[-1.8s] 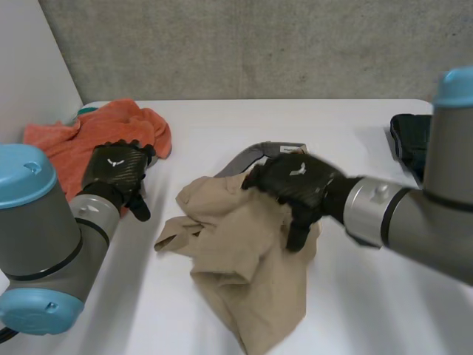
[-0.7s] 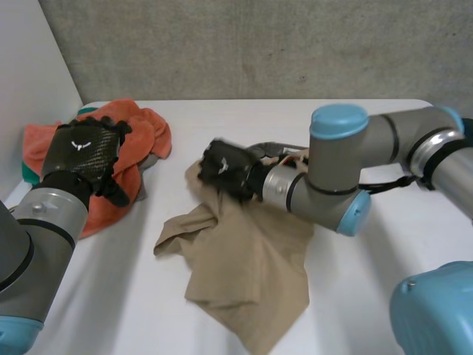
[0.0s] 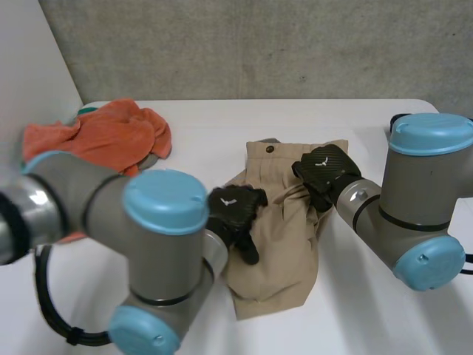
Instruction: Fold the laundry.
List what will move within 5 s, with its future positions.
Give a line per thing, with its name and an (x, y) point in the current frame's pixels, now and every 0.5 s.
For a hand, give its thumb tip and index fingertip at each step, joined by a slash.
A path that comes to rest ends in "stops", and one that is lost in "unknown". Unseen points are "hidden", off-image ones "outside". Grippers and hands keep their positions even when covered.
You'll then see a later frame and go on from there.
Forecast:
khaki shorts: (272, 226) (270, 224) (268, 226) (265, 226) (276, 233) (284, 237) (281, 229) (262, 213) (243, 196) (224, 180) (227, 175)
left robot hand: (253, 260)/(265, 203) (237, 240)/(242, 198) (231, 248)/(237, 207) (220, 233)/(226, 203) (242, 265)/(250, 221) (261, 288)/(268, 237) (261, 264)/(265, 237) (235, 266)/(242, 234) (208, 267)/(219, 231) (182, 268)/(195, 228) (193, 220)/(202, 188)
right robot hand: (313, 203)/(296, 173) (344, 175)/(306, 117) (305, 178)/(248, 149) (278, 175)/(262, 160) (313, 181)/(299, 165) (341, 189)/(328, 170) (338, 194)/(326, 176) (319, 194)/(308, 175) (300, 194)/(291, 173) (281, 194)/(273, 172) (280, 193)/(273, 171)

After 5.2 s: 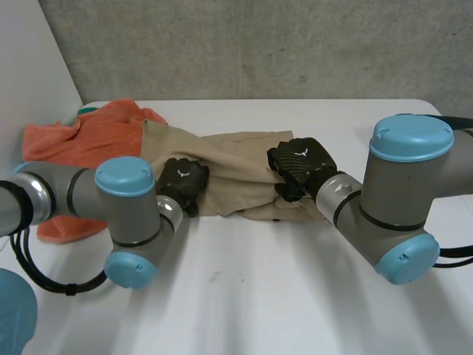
khaki shorts: (227, 175) (227, 175) (235, 180) (235, 184) (255, 220) (264, 176) (253, 92) (258, 169) (258, 234) (256, 246) (256, 246)
left robot hand: (193, 214)/(205, 183) (194, 208)/(205, 186) (181, 195)/(191, 175) (177, 188)/(183, 171) (174, 267)/(182, 250) (165, 151)/(172, 136) (155, 80)/(162, 63) (151, 214)/(164, 191) (162, 240)/(186, 193) (191, 203)/(218, 159) (204, 199)/(224, 174)
right robot hand: (280, 192)/(273, 169) (280, 190)/(273, 168) (318, 203)/(300, 150) (319, 229)/(305, 192) (358, 251)/(331, 221) (356, 149)/(337, 125) (344, 87)/(332, 61) (350, 202)/(331, 177) (353, 274)/(331, 251) (355, 280)/(333, 258) (358, 277)/(336, 253)

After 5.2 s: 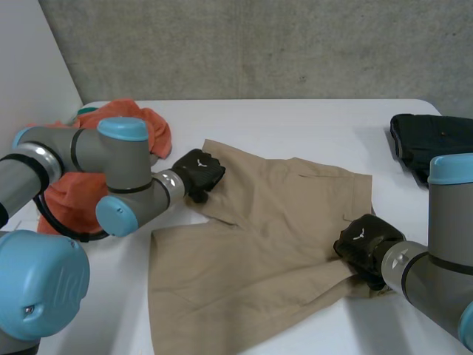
khaki shorts: (256, 246) (253, 246) (253, 242) (253, 238) (253, 240) (256, 229) (261, 197) (269, 189) (267, 189) (262, 187) (273, 193)
left robot hand: (202, 199)/(220, 180) (173, 208)/(190, 186) (168, 242)/(195, 188) (178, 350)/(204, 288) (191, 335)/(213, 287) (198, 285)/(216, 247) (198, 184)/(212, 148) (193, 135)/(211, 77) (189, 175)/(209, 126) (174, 145)/(189, 97) (166, 154)/(181, 95)
right robot hand: (360, 276)/(338, 251) (360, 275)/(338, 249) (348, 246)/(327, 216) (336, 221)/(322, 196) (347, 237)/(326, 210) (347, 228)/(324, 199) (330, 182)/(314, 152) (341, 151)/(327, 94) (354, 218)/(338, 164) (352, 226)/(337, 181) (358, 190)/(345, 163)

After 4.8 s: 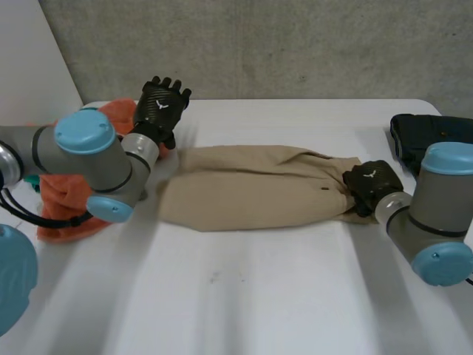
khaki shorts: (265, 188) (287, 200) (256, 203) (256, 204) (256, 204) (255, 204) (254, 204) (251, 195) (314, 92) (436, 94) (441, 138)
left robot hand: (171, 146)/(188, 92) (159, 165)/(171, 100) (149, 146)/(154, 75) (208, 201)/(218, 143) (234, 216)/(255, 156) (236, 203)/(274, 133) (239, 190)/(293, 110) (238, 191)/(291, 111) (232, 178)/(286, 94) (231, 175)/(285, 89) (225, 171)/(276, 86)
right robot hand: (358, 212)/(347, 184) (356, 158)/(342, 131) (247, 207)/(210, 149) (274, 213)/(256, 163) (282, 223)/(268, 174) (278, 235)/(258, 182) (273, 247)/(248, 190) (260, 209)/(245, 176) (334, 104)/(321, 67) (466, 104)/(455, 70) outside

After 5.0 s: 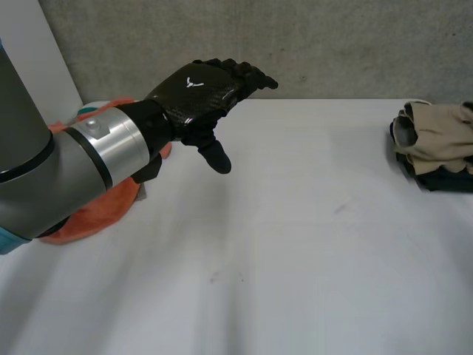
orange towel: (93, 166) (93, 166) (96, 164) (99, 163) (189, 192) (241, 222) (241, 223) (242, 224) (243, 226) stops
left robot hand: (225, 171)/(276, 86) (226, 165)/(277, 77) (176, 152)/(207, 92) (127, 140)/(137, 106) (210, 196)/(241, 140) (205, 216)/(233, 151) (161, 200)/(178, 134) (171, 207)/(187, 142) (191, 212)/(209, 152) (211, 216)/(230, 162) (218, 218)/(236, 175)
right robot hand: outside outside outside (359, 205)/(338, 142) (378, 185)/(365, 119) (344, 192)/(324, 129) (294, 213)/(273, 175) (289, 218)/(268, 189) (303, 217)/(275, 178) (317, 216)/(281, 167) (306, 212)/(266, 163)

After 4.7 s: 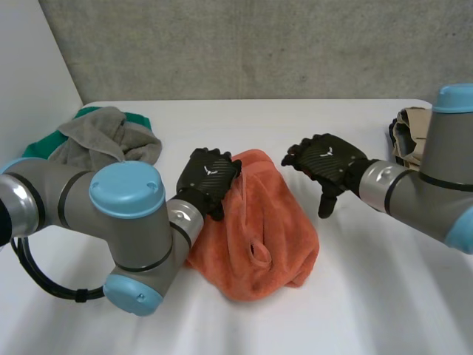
orange towel: (244, 228) (243, 228) (239, 221) (248, 220) (244, 231) (244, 231) (250, 226) (261, 205) (238, 83) (246, 101) (263, 154)
left robot hand: (219, 217)/(239, 166) (217, 219)/(235, 181) (184, 180)/(197, 151) (136, 220)/(155, 185) (150, 220)/(169, 187) (141, 216)/(160, 182) (131, 208)/(149, 175) (119, 200)/(135, 170) (97, 107)/(104, 78) (102, 118)/(107, 88) (112, 155)/(119, 124)
right robot hand: (323, 215)/(284, 163) (295, 209)/(255, 163) (287, 177)/(260, 149) (364, 228)/(331, 199) (353, 217)/(302, 166) (297, 219)/(263, 192) (325, 187)/(306, 169) (412, 184)/(392, 157) (411, 80)/(401, 54) (405, 126)/(392, 88) (398, 210)/(377, 156)

